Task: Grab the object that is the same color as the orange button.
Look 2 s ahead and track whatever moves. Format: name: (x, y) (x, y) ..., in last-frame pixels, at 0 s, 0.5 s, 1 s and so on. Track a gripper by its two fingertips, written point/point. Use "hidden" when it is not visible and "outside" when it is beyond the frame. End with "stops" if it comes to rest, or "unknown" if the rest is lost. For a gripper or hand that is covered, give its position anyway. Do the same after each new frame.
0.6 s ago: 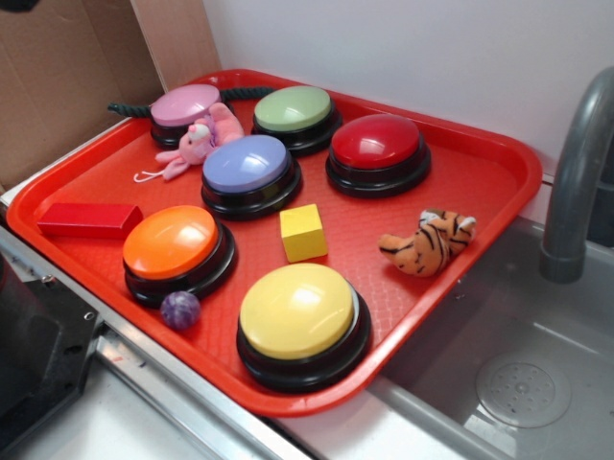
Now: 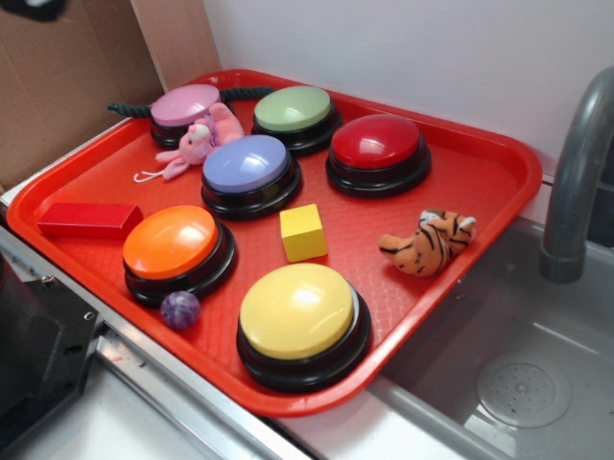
robot's right gripper: (12, 0)/(61, 16) (227, 37)/(289, 56) (378, 155)/(447, 165) (438, 239)/(511, 245) (451, 248)/(509, 253)

